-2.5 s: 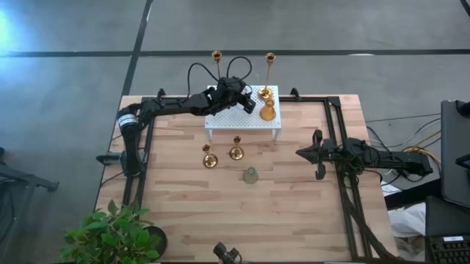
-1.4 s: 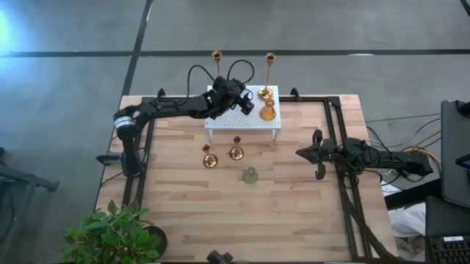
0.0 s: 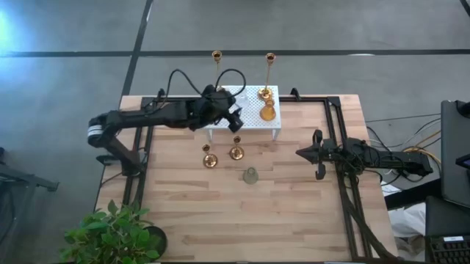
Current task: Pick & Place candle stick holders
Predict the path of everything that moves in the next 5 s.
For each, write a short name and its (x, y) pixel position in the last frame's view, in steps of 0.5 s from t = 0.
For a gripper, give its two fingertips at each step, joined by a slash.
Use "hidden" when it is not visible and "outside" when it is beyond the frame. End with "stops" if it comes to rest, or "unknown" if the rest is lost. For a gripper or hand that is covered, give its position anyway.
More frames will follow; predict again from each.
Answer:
robot's left gripper: (231, 96)/(240, 106) (206, 96)/(213, 108) (190, 93)/(197, 104) (182, 103)/(189, 113) (196, 136)/(197, 148) (194, 150)/(193, 162) (196, 166)/(191, 177) (208, 178)/(202, 189) (208, 170)/(205, 181) (199, 161)/(199, 173) (203, 149)/(206, 160)

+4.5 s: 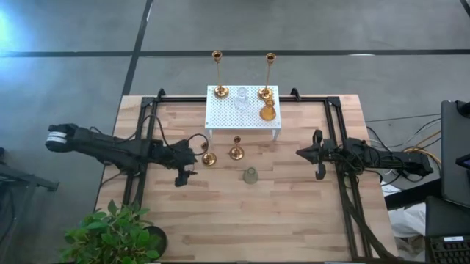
short gold candlestick: (208, 155) (208, 155) (208, 155) (208, 155) (213, 145) (218, 135) (227, 123) (243, 116) (249, 112) stops
robot's left gripper: (199, 161)/(199, 173) (203, 149)/(206, 160) (206, 145)/(210, 155) (209, 150)/(210, 151) (211, 150)/(212, 151) (214, 137)/(214, 138) (227, 116)/(227, 117) (243, 107)/(244, 108) (249, 104)/(250, 105) stops

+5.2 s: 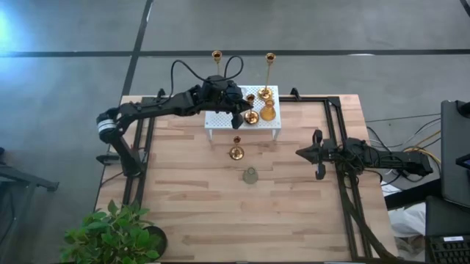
robot's left gripper: (252, 104)/(252, 105) (251, 104)/(251, 105) (253, 106)/(253, 107) (252, 105)/(253, 108) (252, 104)/(253, 109) (249, 103)/(251, 112) (241, 103)/(243, 111) (223, 108)/(225, 117) (212, 142)/(210, 152) (224, 172)/(220, 181) (236, 174)/(232, 187)

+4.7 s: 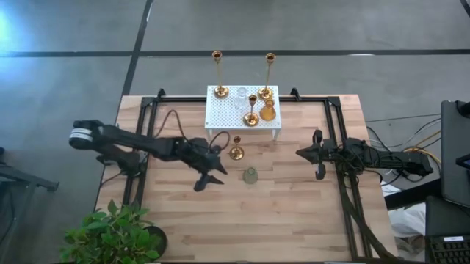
green glass candle holder: (250, 175) (250, 175) (250, 175) (250, 176) (250, 177) (250, 178) (241, 180) (224, 160) (215, 123) (217, 108) (219, 107)
robot's left gripper: (228, 174)/(225, 183) (240, 171)/(236, 185) (247, 164)/(245, 178) (256, 165)/(254, 179) (255, 170)/(254, 180) (256, 172)/(256, 178) (251, 175)/(250, 181) (228, 160)/(228, 166) (216, 111)/(219, 116) (220, 100)/(224, 105) (220, 98)/(224, 102)

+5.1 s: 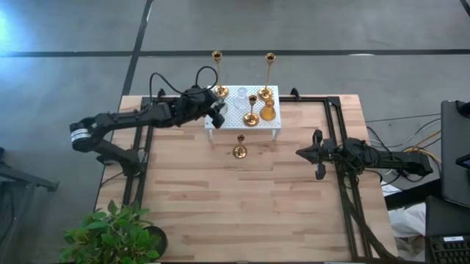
robot's left gripper: (220, 98)/(224, 102) (218, 100)/(222, 105) (218, 102)/(222, 106) (218, 102)/(222, 106) (219, 102)/(223, 106) (219, 102)/(224, 108) (218, 101)/(224, 108) (214, 100)/(220, 107) (203, 119)/(207, 127) (213, 147)/(210, 158) (226, 152)/(224, 162)

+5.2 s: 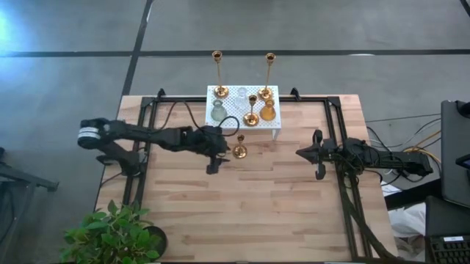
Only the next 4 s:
short gold candlestick: (240, 148) (240, 148) (240, 148) (240, 148) (241, 149) (248, 155) stops
robot's left gripper: (231, 149)/(231, 159) (236, 138)/(239, 147) (239, 138)/(242, 147) (241, 141)/(243, 146) (242, 142)/(243, 145) (243, 146)/(243, 146) (239, 160)/(239, 161) (242, 147)/(244, 156) (248, 147)/(250, 155)

